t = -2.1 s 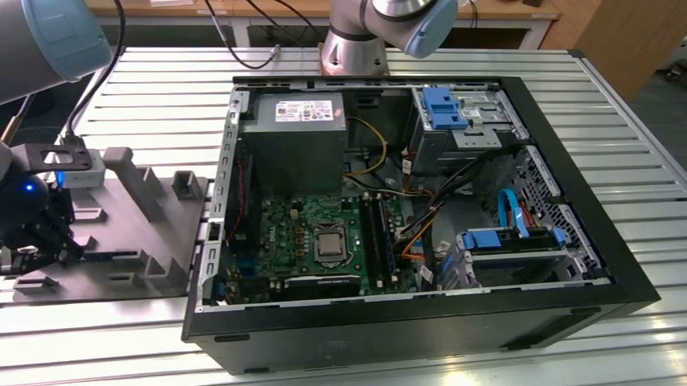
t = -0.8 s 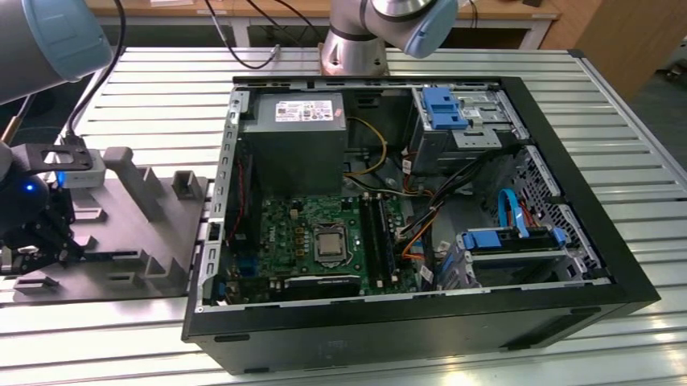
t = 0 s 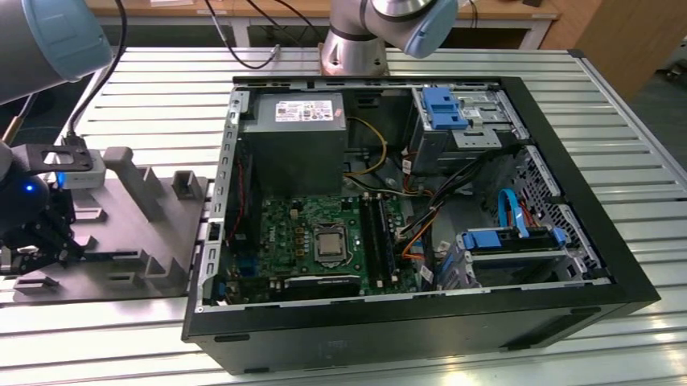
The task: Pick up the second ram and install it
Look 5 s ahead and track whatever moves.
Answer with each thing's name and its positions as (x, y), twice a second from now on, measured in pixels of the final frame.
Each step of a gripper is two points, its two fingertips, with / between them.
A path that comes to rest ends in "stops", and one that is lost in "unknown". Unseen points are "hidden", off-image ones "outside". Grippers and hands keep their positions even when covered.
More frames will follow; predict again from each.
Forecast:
RAM stick: (86, 258) (86, 258) (86, 258) (85, 257) (83, 255) (81, 253) (79, 250) (77, 248) (74, 246) (70, 242) (67, 237)
gripper: (80, 259)/(79, 260) (80, 259)/(79, 260) (79, 259)/(79, 260) (78, 258)/(78, 259) (76, 257)/(76, 258) (74, 255)/(74, 256) (72, 253)/(71, 254) (68, 250)/(68, 251) (64, 247)/(64, 248) (60, 243)/(59, 244) (55, 240)/(55, 241)

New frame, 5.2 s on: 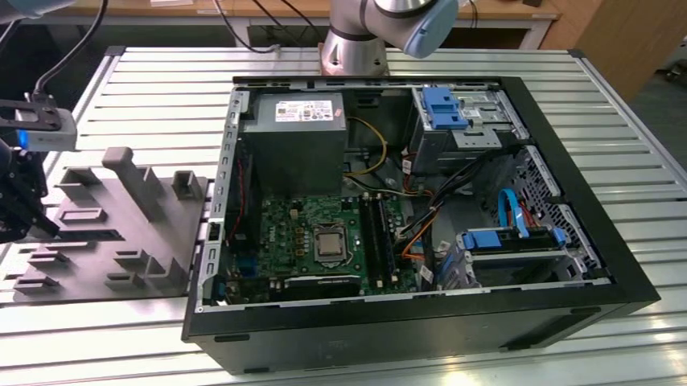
RAM stick: (65, 236) (62, 232) (58, 229) (55, 225) (50, 221) (45, 215) (39, 209) (34, 204) (27, 196) (20, 188) (13, 181)
gripper: (53, 238)/(52, 239) (48, 234)/(48, 235) (44, 231)/(44, 232) (40, 228)/(40, 229) (35, 224)/(34, 225) (28, 219)/(28, 220) (21, 213)/(20, 214) (13, 207)/(12, 208) (4, 200)/(3, 201) outside outside

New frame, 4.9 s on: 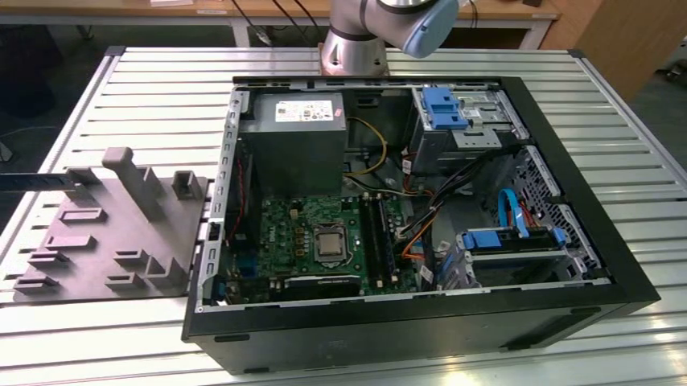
RAM stick: (14, 182) (11, 176) (8, 170) (4, 164) (4, 164) (4, 164) (6, 164) (9, 163) (17, 163) (28, 162) (39, 162)
gripper: outside outside outside outside outside outside outside outside outside outside (11, 166)/(10, 167)

